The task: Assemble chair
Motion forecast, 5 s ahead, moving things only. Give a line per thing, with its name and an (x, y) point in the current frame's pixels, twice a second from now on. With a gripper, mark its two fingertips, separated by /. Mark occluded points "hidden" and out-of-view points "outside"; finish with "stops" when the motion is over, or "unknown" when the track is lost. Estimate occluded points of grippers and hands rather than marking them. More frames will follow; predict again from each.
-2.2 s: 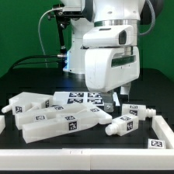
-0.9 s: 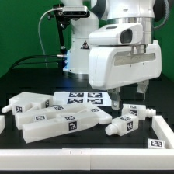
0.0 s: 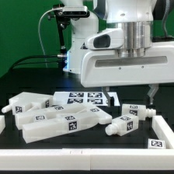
white threaded chair leg: (123, 125) (123, 125) (124, 126) (126, 127) (127, 127) (127, 127) (127, 127) (127, 127) (128, 126) (126, 111) (119, 89)
gripper: (114, 106)/(144, 103) (118, 106)/(149, 106) (115, 112)/(141, 114) (123, 118)/(150, 121) (132, 119)/(140, 120) (124, 106)/(124, 106) (115, 110)/(128, 114) (118, 119)/(139, 128) (122, 123)/(140, 131) (128, 113)/(137, 116) (117, 84)/(125, 87)

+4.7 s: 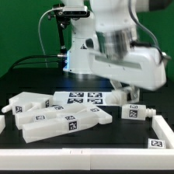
white threaded chair leg: (123, 97) (116, 87) (111, 90) (107, 94) (107, 100) (107, 102) stops
gripper: (122, 95)/(131, 97) (117, 85)/(125, 88) (110, 90)/(115, 93) (108, 92)/(111, 96) (111, 100)/(113, 104) (107, 99)/(112, 106) (107, 88)/(119, 93) (111, 89)/(134, 92) (119, 93)/(148, 90) (125, 105)/(158, 104) (124, 106)/(157, 105)

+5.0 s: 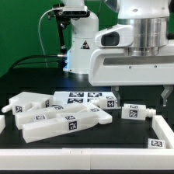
white cube chair nut: (157, 147) (157, 147) (157, 147) (157, 147) (146, 146) (142, 145) (142, 145) (142, 145) (141, 145) (138, 132) (133, 110)
gripper: (124, 106)/(157, 105) (120, 124)/(154, 124) (117, 136)/(152, 137) (121, 140)/(156, 141) (114, 141)/(149, 141) (92, 126)/(123, 126) (110, 124)/(143, 124) (120, 138)/(154, 139) (129, 144)/(151, 144) (132, 143)/(147, 143) (123, 102)/(136, 102)

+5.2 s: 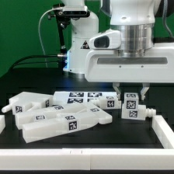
white cube chair nut: (131, 101) (118, 98) (87, 90) (78, 91) (65, 100) (66, 103) stops
gripper: (125, 100)/(137, 100) (114, 97)/(126, 97) (81, 89)/(93, 89) (72, 89)/(82, 89) (61, 98)/(71, 98) (60, 101)/(72, 101) (55, 91)/(77, 91) (49, 87)/(72, 87) (26, 91)/(48, 90) (25, 92)/(48, 91) (11, 99)/(34, 99)

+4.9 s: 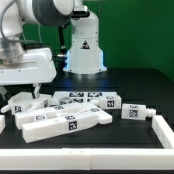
white chair seat with pegs: (28, 103) (28, 103) (27, 103) (26, 102) (27, 102) (30, 88) (59, 87) (97, 99) (101, 102) (115, 110) (124, 119)
gripper: (9, 100)/(32, 98) (10, 101)/(32, 101) (6, 106)/(29, 107) (6, 106)/(29, 107) (11, 106)/(23, 107) (13, 94)/(26, 94) (36, 89)/(50, 90) (77, 99)/(93, 102) (85, 105)/(102, 108) (100, 110)/(119, 113) (111, 117)/(130, 120)

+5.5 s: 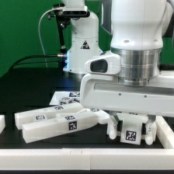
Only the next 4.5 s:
white chair seat with pegs: (132, 128) (127, 127) (124, 122) (123, 123) stops
white chair backrest frame: (63, 120) (62, 118) (61, 117) stops
gripper: (122, 130)/(141, 133) (117, 130)/(135, 132) (114, 126)/(131, 128) (108, 125)/(137, 128) (86, 121)/(118, 125) (83, 121)/(114, 125) (85, 115)/(116, 117) (85, 119)/(115, 122) (87, 127)/(117, 132) (89, 131)/(119, 137)

